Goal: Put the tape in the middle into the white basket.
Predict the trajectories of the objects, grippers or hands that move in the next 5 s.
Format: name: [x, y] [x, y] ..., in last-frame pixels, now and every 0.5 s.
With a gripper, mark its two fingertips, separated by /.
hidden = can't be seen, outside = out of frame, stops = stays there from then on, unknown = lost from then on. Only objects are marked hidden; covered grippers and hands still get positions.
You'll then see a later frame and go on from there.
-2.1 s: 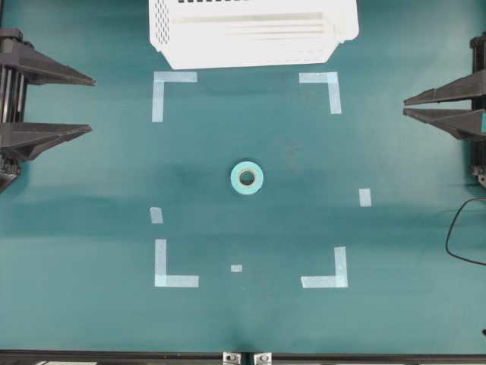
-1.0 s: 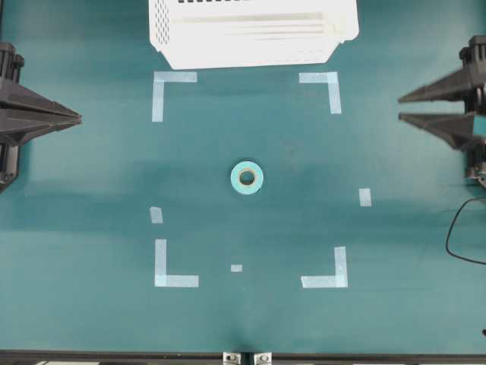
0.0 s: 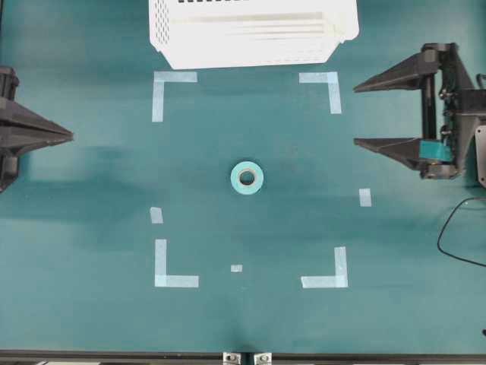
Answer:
right gripper: [353, 90]/[354, 141] [322, 96]/[321, 145] [290, 106]/[289, 151] [273, 119]/[272, 163] [267, 131]/[266, 172] [261, 141]/[261, 181] [255, 148]/[255, 187] [250, 153]/[250, 191] [247, 155]/[248, 193] [246, 157]/[246, 195] [243, 158]/[243, 195]

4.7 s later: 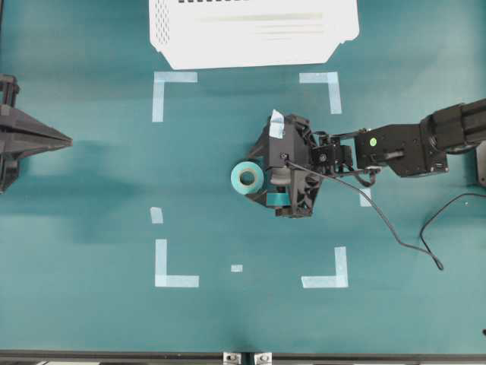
teal tape roll: [247, 178] [247, 178] [247, 178] [247, 177] [247, 176] [245, 173] [243, 167] [247, 161] [251, 148] [252, 120] [254, 88]
right gripper: [245, 157]/[245, 195] [242, 159]/[242, 195] [242, 159]/[242, 195] [238, 159]/[238, 194] [236, 159]/[236, 192] [234, 156]/[234, 190] [231, 149]/[231, 185] [234, 143]/[234, 181] [238, 129]/[237, 169] [240, 101]/[237, 140] [244, 68]/[238, 106]

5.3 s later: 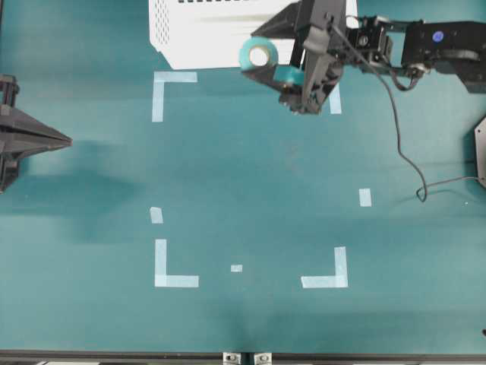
teal tape roll: [259, 56] [270, 18] hidden hidden hidden hidden [283, 31] stops
right gripper: [251, 35]/[241, 72] [265, 0]/[251, 33] [284, 0]/[267, 1] [285, 0]/[265, 0] [284, 0]/[263, 4] [279, 0]/[260, 11] [272, 21]/[258, 44] [262, 71]/[256, 114] [281, 79]/[277, 127] [313, 79]/[309, 127] [355, 83]/[352, 131]

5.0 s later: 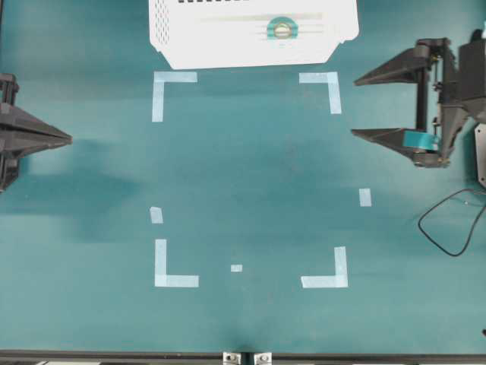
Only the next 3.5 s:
right gripper: [354, 83]/[351, 131] [392, 86]/[389, 135] [408, 95]/[405, 141] [413, 102]/[410, 146] [416, 102]/[412, 147] [418, 102]/[415, 147] [418, 105]/[415, 150] [418, 110]/[417, 154]

